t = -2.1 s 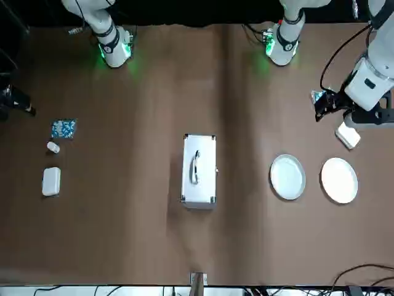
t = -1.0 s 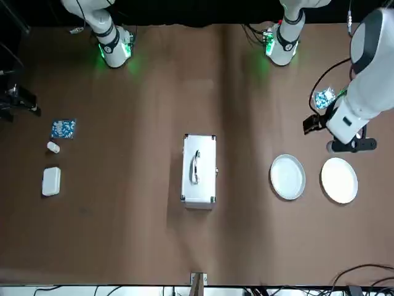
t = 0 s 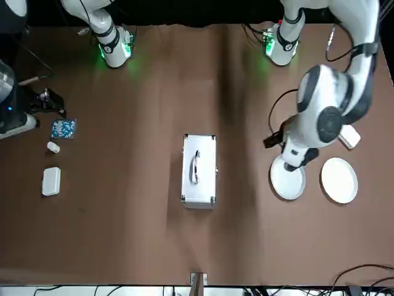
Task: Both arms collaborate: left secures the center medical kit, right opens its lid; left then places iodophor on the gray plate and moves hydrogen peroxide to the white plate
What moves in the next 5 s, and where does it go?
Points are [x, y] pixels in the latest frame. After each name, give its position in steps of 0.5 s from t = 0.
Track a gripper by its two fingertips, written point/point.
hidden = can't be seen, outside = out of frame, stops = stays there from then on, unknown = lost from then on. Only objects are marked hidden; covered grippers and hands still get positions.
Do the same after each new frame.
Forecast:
left gripper: [65, 116]/[62, 111] [78, 119]/[74, 113] [116, 125]/[111, 120] [153, 143]/[150, 137] [182, 154]/[179, 148] [196, 161]/[194, 154] [198, 162]/[196, 154] stops
right gripper: [265, 146]/[265, 142] [253, 169]/[251, 164] [242, 180]/[241, 175] [233, 186]/[233, 180] [225, 184]/[225, 177] [220, 182]/[219, 175] [218, 180]/[217, 172] stops

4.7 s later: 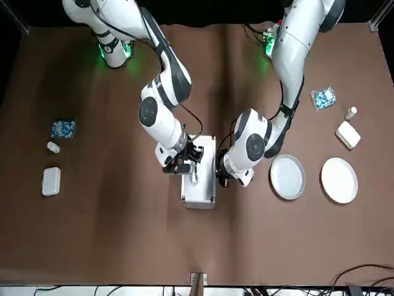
silver medical kit lid with handle: [199, 168] [198, 168] [196, 166] [191, 164] [181, 162] [175, 161] stops
left gripper: [200, 160]/[198, 157] [200, 160]/[198, 157] [196, 158]/[194, 155] [187, 156]/[186, 153] [174, 156]/[173, 153] [167, 157]/[166, 153] [163, 158]/[163, 155] [160, 158]/[160, 155] [161, 156]/[160, 153] [160, 155]/[159, 151] [145, 153]/[143, 149]
right gripper: [216, 178]/[215, 171] [216, 178]/[215, 171] [216, 178]/[215, 171] [216, 178]/[215, 171] [216, 178]/[215, 171] [216, 178]/[215, 171] [216, 178]/[215, 171] [217, 179]/[216, 170] [221, 180]/[221, 168] [225, 178]/[225, 164] [222, 174]/[223, 158]

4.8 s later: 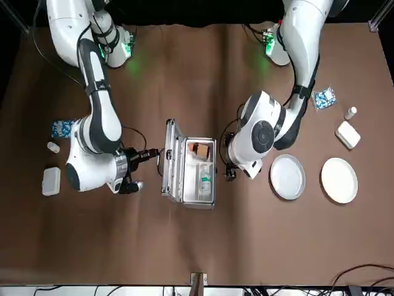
left gripper: [158, 154]/[157, 150] [125, 150]/[123, 146] [92, 146]/[89, 141] [63, 142]/[59, 136] [53, 136]/[49, 130] [52, 134]/[48, 128] [53, 133]/[50, 127] [53, 133]/[49, 126] [54, 132]/[51, 126] stops
right gripper: [225, 175]/[226, 160] [217, 171]/[218, 155] [209, 168]/[210, 150] [201, 164]/[202, 146] [196, 162]/[198, 145] [195, 161]/[198, 145] [195, 161]/[197, 144] [194, 159]/[197, 143] stops

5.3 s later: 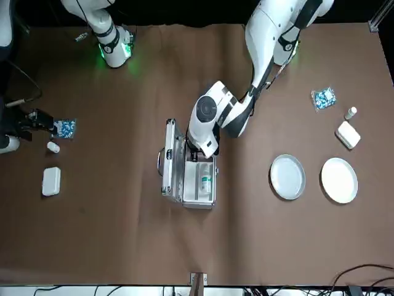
brown iodophor bottle with orange cap: hidden hidden hidden hidden hidden [234, 179] [252, 180] [278, 180] [293, 174] [294, 172] [296, 176]
right gripper: [197, 157]/[199, 144] [198, 156]/[200, 145] [198, 157]/[200, 146] [198, 157]/[201, 146] [201, 162]/[204, 150] [221, 178]/[223, 166] [250, 187]/[252, 174] [277, 187]/[278, 173] [292, 181]/[293, 167] [293, 179]/[293, 165] [295, 182]/[295, 169]

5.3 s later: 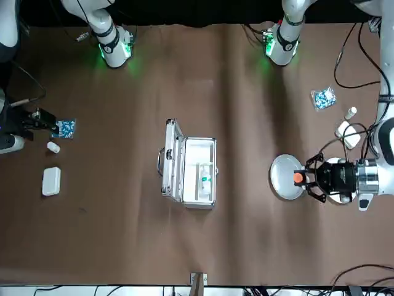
brown iodophor bottle with orange cap: [297, 178] [301, 183] [299, 178] [296, 177] [292, 176] [289, 176] [289, 176] [289, 177] [289, 178] [289, 178] hidden
left gripper: [58, 132]/[55, 126] [58, 132]/[55, 126] [59, 132]/[56, 126] [59, 132]/[56, 126] [60, 132]/[56, 126] [60, 132]/[57, 126] [61, 131]/[57, 126] [62, 131]/[58, 125] [61, 130]/[57, 124] [54, 129]/[50, 123] [44, 124]/[40, 119]
right gripper: [296, 184]/[296, 171] [300, 188]/[301, 176] [297, 183]/[299, 171] [294, 181]/[296, 170] [290, 180]/[292, 169] [287, 179]/[290, 168] [291, 182]/[293, 166] [295, 186]/[296, 164] [294, 189]/[294, 161] [276, 183]/[281, 156] [256, 172]/[268, 154]

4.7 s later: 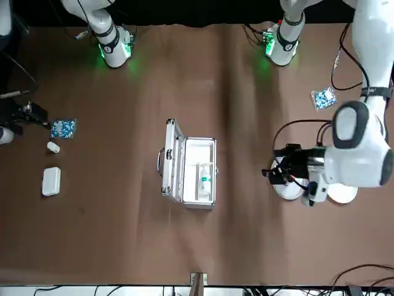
left gripper: [50, 128]/[46, 122] [39, 121]/[35, 116] stops
right gripper: [263, 175]/[275, 153] [250, 170]/[262, 155] [233, 164]/[246, 156] [216, 157]/[229, 156] [203, 155]/[216, 159] [201, 163]/[215, 166] [200, 171]/[213, 173] [199, 173]/[213, 175] [199, 174]/[212, 176] stops

